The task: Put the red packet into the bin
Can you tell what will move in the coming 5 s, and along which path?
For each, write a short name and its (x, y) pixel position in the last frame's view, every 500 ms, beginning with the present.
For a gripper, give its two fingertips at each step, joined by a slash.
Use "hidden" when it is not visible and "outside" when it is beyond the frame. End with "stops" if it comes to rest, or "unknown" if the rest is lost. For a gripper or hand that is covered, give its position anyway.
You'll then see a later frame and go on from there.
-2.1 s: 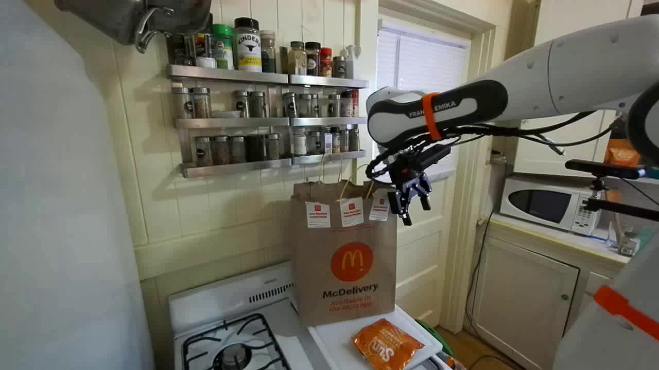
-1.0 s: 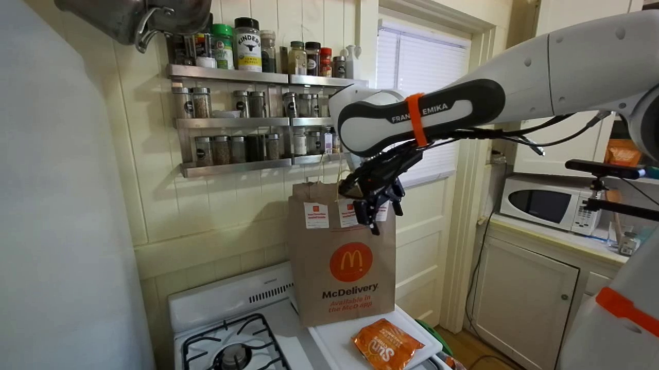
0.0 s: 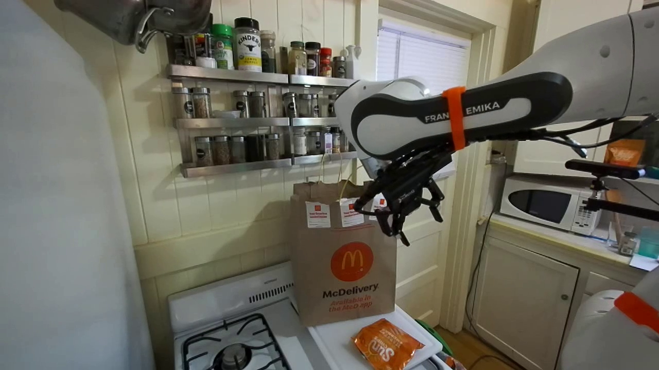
gripper: (439, 221)/(409, 243) (435, 221)/(405, 243) (422, 235)/(391, 252) (411, 254)/(380, 266) (411, 255)/(380, 267) (423, 282)/(391, 296) (423, 300)/(392, 311) (420, 308)/(388, 318) (418, 310)/(387, 320) (398, 315)/(368, 323) (401, 330)/(372, 341)

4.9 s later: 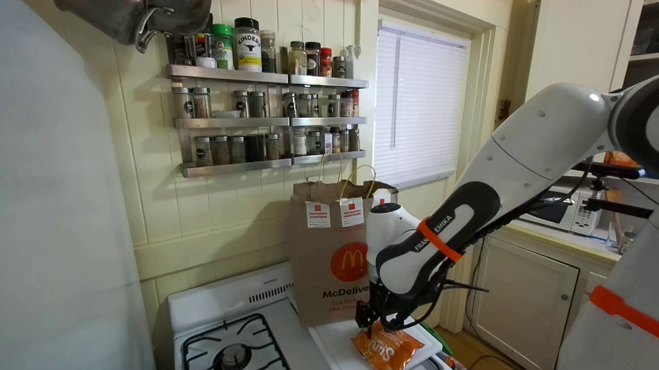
red-orange chip packet: (387, 344) (388, 346) (388, 348) (396, 343) (413, 323) (428, 312) (438, 310) (443, 309) (446, 307) (451, 308) (451, 311)
gripper: (399, 326)/(370, 336) (400, 344)/(380, 353) (391, 347)/(388, 349) (399, 344)/(398, 344) (416, 318)/(416, 318) (437, 309)/(437, 309) (440, 309)/(440, 309) (449, 307)/(449, 307) (454, 307)/(453, 307) (453, 306)/(453, 306) (460, 315)/(459, 315)

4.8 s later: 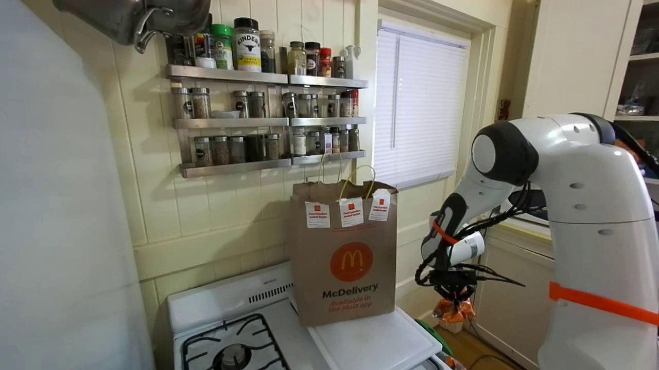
red-orange chip packet: (454, 310) (447, 313) (439, 315) (435, 317) (435, 319) (435, 320) hidden hidden hidden hidden hidden
gripper: (459, 310)/(458, 310) (457, 321)/(457, 321) (443, 318)/(443, 318) (439, 316)/(439, 316) (440, 318)/(440, 318) (441, 320)/(436, 321) (447, 319)/(428, 320) (449, 318)/(426, 319) (450, 316)/(428, 317) (460, 304)/(437, 306) (467, 298)/(443, 301)

